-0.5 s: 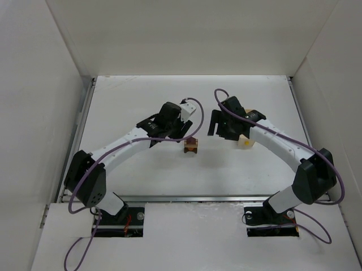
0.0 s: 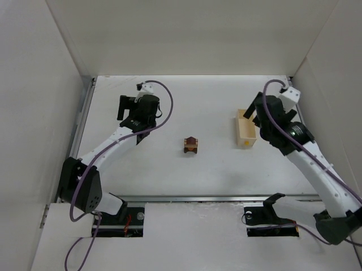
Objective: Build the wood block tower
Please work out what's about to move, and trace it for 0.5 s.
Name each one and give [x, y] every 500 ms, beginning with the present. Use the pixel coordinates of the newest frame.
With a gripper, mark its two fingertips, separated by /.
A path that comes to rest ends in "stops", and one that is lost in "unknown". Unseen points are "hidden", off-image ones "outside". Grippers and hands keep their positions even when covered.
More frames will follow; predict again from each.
robot's left gripper: [121, 110]/[142, 111] [114, 109]/[135, 108]
robot's right gripper: [252, 109]/[273, 120] [266, 110]/[286, 123]

